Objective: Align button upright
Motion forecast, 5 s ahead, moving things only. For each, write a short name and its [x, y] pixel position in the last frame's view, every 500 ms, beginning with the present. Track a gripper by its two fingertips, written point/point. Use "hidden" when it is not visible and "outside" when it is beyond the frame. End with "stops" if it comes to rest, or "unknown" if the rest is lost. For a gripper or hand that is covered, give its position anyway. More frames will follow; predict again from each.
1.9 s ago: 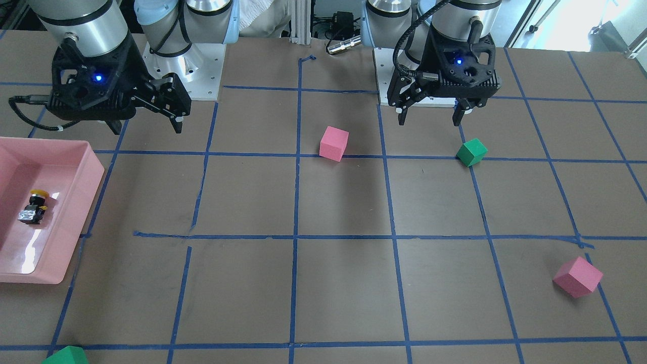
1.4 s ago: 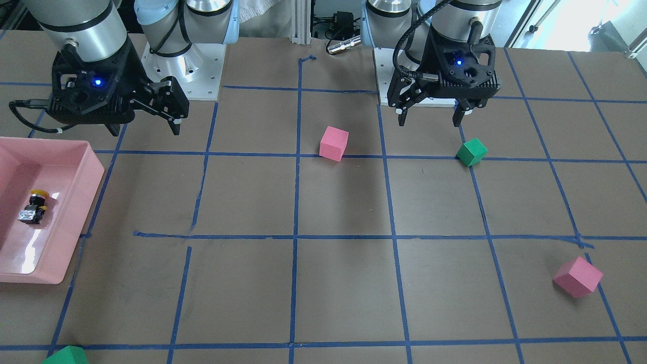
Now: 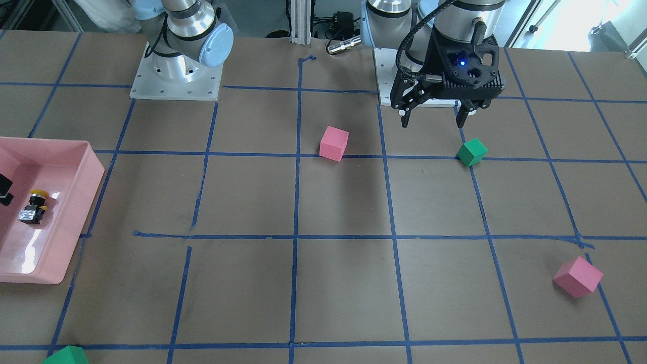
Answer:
robot's right gripper: [8, 201]/outside [3, 204]/outside [6, 208]/outside [30, 213]/outside [37, 218]/outside [43, 217]/[7, 213] [48, 215]/[13, 211] [49, 215]/[13, 211] [49, 215]/[13, 211] stops

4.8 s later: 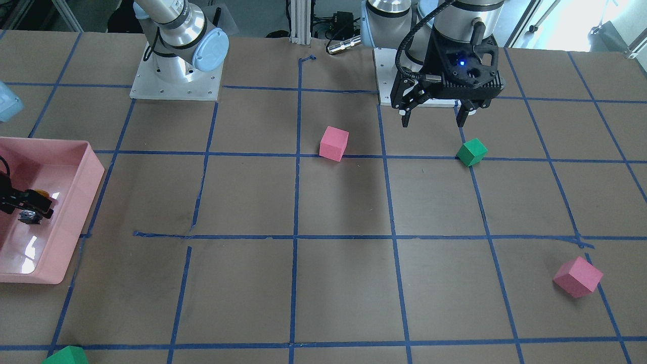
black push button with yellow cap: [34, 207] [34, 207] [35, 207] [36, 207] [28, 205] [20, 202] [13, 200] hidden hidden hidden hidden
robot's right gripper: [50, 215]/[15, 211] [55, 214]/[20, 210] [54, 214]/[22, 210] [44, 214]/[29, 212] [23, 207]/[6, 205] outside [49, 209]/[26, 210] [178, 213]/[156, 214] [276, 213]/[257, 212] [322, 210]/[304, 208] [321, 219]/[305, 218]

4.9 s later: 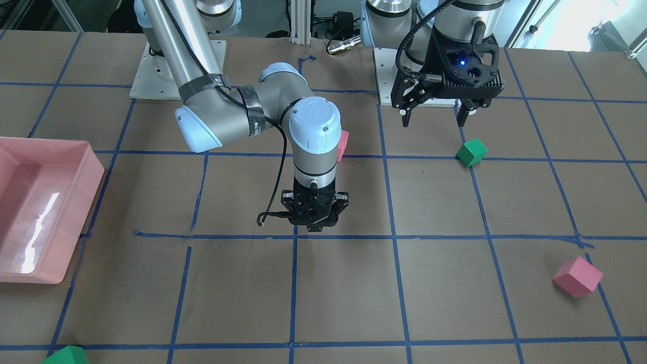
robot's right gripper: [322, 218]/[306, 218] [316, 224]/[300, 223] [314, 224]/[299, 223] [312, 223]/[296, 222] [311, 222]/[296, 221] [311, 221]/[295, 220] [311, 220]/[295, 220] [312, 219]/[296, 219] [311, 219]/[296, 218] [313, 217]/[292, 217] [292, 199]/[251, 198]

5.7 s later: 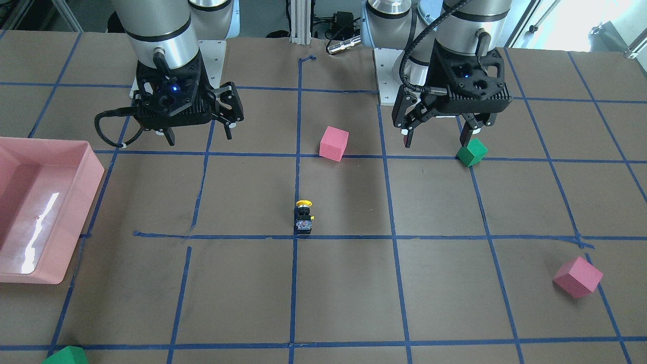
black push button with yellow cap: [303, 217] [303, 217] [303, 217] [303, 217] [303, 217] [303, 217] [305, 219] [310, 223] [316, 228] [313, 225] [308, 221]
robot's left gripper: [462, 142]/[410, 143] [446, 163]/[398, 164] [403, 183]/[359, 185] [361, 186]/[321, 188] [333, 198]/[296, 200] [327, 210]/[291, 212] [319, 210]/[287, 211] [311, 212]/[295, 212] [320, 220]/[303, 221] [324, 220]/[308, 223] [310, 205]/[296, 214]
robot's right gripper: [228, 136]/[177, 141] [221, 129]/[168, 136] [207, 130]/[152, 136] [178, 135]/[122, 137] stops

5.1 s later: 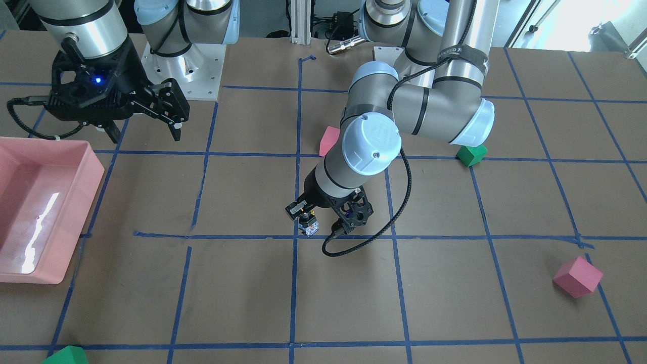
black push button with yellow cap: [307, 220] [303, 223] [298, 226] stops
robot's left gripper: [307, 205]/[294, 214] [301, 217]/[291, 229] [296, 223]/[286, 236] [296, 218]/[287, 231] [295, 214]/[285, 228] [304, 203]/[281, 230] [326, 172]/[294, 191] [384, 114]/[340, 118] [438, 107]/[388, 107] [454, 115]/[402, 116] [462, 122]/[410, 125]

